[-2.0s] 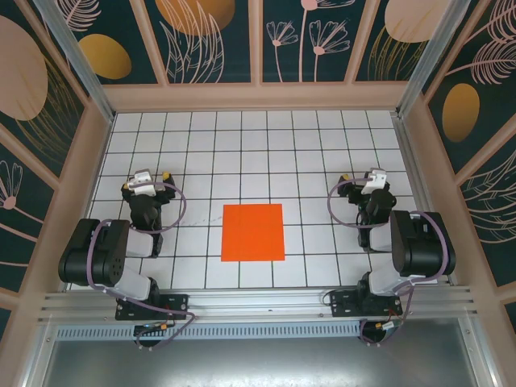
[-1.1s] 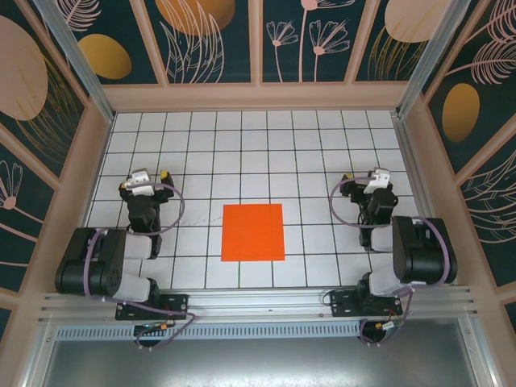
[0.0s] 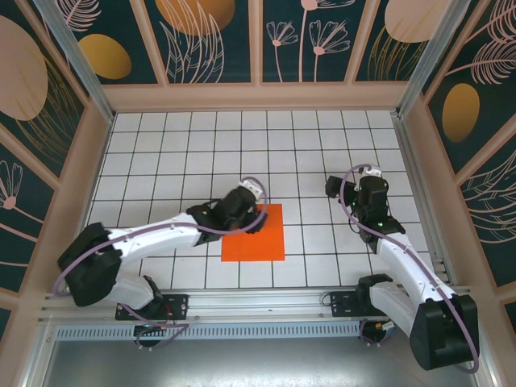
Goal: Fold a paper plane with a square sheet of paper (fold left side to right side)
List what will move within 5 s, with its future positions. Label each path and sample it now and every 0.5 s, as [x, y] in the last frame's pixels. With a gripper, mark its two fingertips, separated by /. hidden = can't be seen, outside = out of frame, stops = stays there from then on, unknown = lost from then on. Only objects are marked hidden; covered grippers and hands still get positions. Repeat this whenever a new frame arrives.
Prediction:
orange paper sheet: [253, 232] [253, 232] [256, 228] [259, 207] [260, 204] [260, 204] [260, 204] [260, 202] [268, 189] [280, 173] [276, 167]
robot's left gripper: [242, 201]/[261, 213] [248, 217]/[260, 229] [250, 214]/[261, 226] [253, 192]/[264, 203] [240, 171]/[257, 181] [235, 201]/[246, 202] [234, 215]/[243, 216] [235, 214]/[243, 215] [233, 211]/[243, 211] [210, 170]/[229, 173] [228, 157]/[238, 172]
robot's right gripper: [334, 179]/[360, 186] [339, 179]/[366, 188] [341, 181]/[368, 189] [341, 184]/[368, 192] [325, 184]/[351, 191] [281, 178]/[306, 180] [265, 183]/[289, 182] [260, 190]/[281, 188] [259, 195]/[267, 194] [277, 169]/[283, 168] [276, 167]/[279, 163]

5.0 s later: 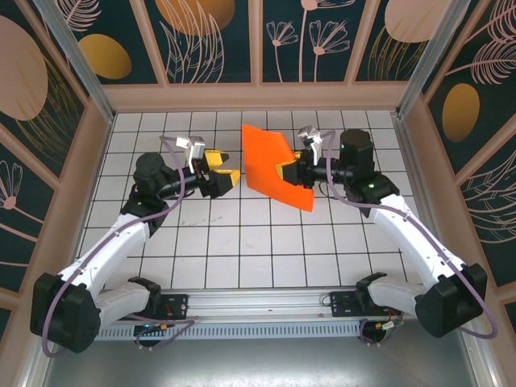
orange paper sheet: [276, 167] [268, 176] [268, 177] [267, 193] [262, 202] [261, 200] [264, 199] [268, 200] stops
robot's left gripper: [228, 156]/[238, 172] [234, 159]/[239, 175] [238, 168]/[238, 168] [239, 183]/[240, 184] [236, 193]/[237, 193] [236, 191]/[237, 191] [240, 187]/[247, 186] [253, 190]/[259, 187] [257, 189]/[260, 187] stops
robot's right gripper: [276, 167]/[279, 163] [272, 176]/[273, 170] [271, 175]/[275, 166] [285, 168]/[308, 162] [288, 183]/[290, 183] [281, 193]/[281, 193] [281, 195]/[281, 195] [279, 194]/[280, 194] [277, 179]/[284, 180] [266, 184]/[272, 187] [262, 188]/[266, 190]

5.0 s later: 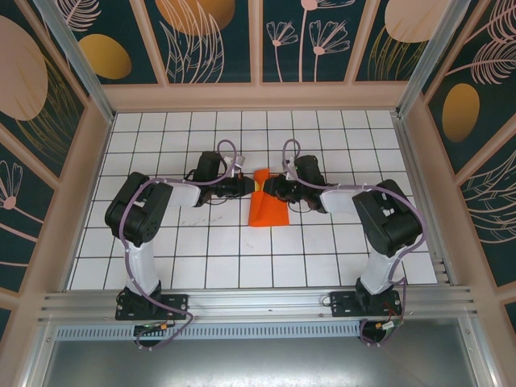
robot's left gripper: [258, 188]/[258, 188] [253, 184]/[258, 183] [249, 189]/[257, 187] [257, 190]/[267, 188] [260, 191]/[267, 190] [261, 191]/[268, 191] [261, 191]/[272, 192] stops
robot's right gripper: [262, 188]/[266, 190] [265, 186]/[265, 186] [277, 188]/[278, 188] [282, 190]/[282, 190] [280, 189]/[283, 190] [296, 174]/[308, 177] [308, 177]/[322, 181] [307, 181]/[323, 187] [312, 181]/[330, 193] stops

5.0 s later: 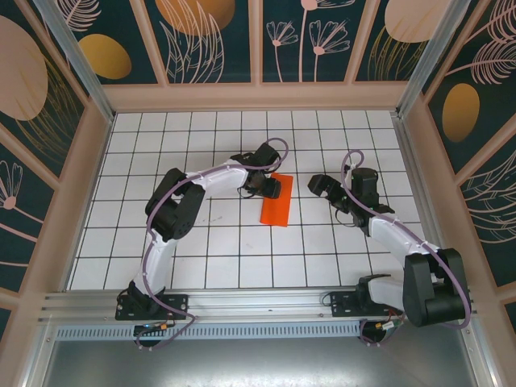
robot's right gripper: [311, 182]/[329, 193] [311, 182]/[329, 193] [311, 182]/[329, 194] [311, 183]/[329, 194] [311, 184]/[329, 196] [310, 184]/[329, 196] [309, 185]/[327, 196] [300, 197]/[300, 197] [289, 193]/[290, 193] stops

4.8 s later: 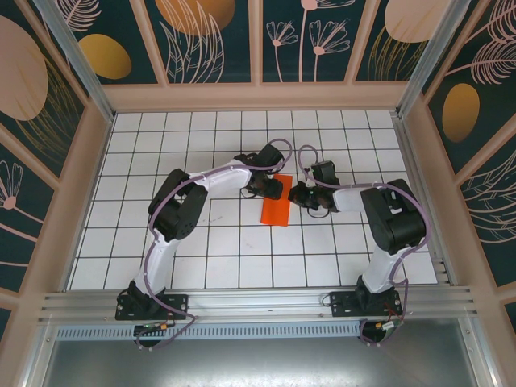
robot's left gripper: [262, 191]/[275, 195] [255, 187]/[271, 190] [271, 181]/[280, 182] [274, 191]/[280, 192] [268, 197]/[273, 197] [255, 196]/[260, 196] [272, 191]/[276, 191] [271, 197]/[275, 197] [271, 197]/[274, 198] stops
robot's right gripper: [289, 197]/[289, 197] [289, 197]/[289, 197] [288, 197]/[289, 197] [288, 197]/[289, 197] [288, 197]/[289, 197] [288, 197]/[289, 197] [288, 197]/[289, 197] [288, 197]/[288, 197] [288, 191]/[289, 191] [281, 186]/[281, 186] [280, 187]/[281, 187]

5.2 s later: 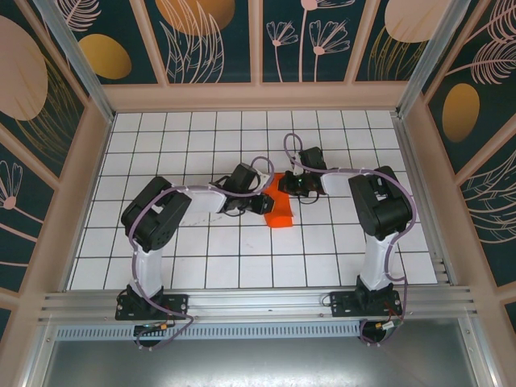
robot's left gripper: [269, 206]/[272, 207] [264, 219]/[267, 220] [266, 207]/[268, 207] [272, 217]/[274, 218] [268, 227]/[270, 228] [264, 224]/[266, 225] [270, 202]/[272, 203] stops
robot's right gripper: [280, 188]/[280, 188] [279, 188]/[280, 189] [279, 188]/[280, 189] [279, 189]/[280, 189] [279, 189]/[280, 189] [279, 188]/[280, 189] [279, 189]/[279, 189] [279, 188]/[279, 188] [285, 176]/[287, 177] [285, 211]/[285, 211] [285, 214]/[285, 214]

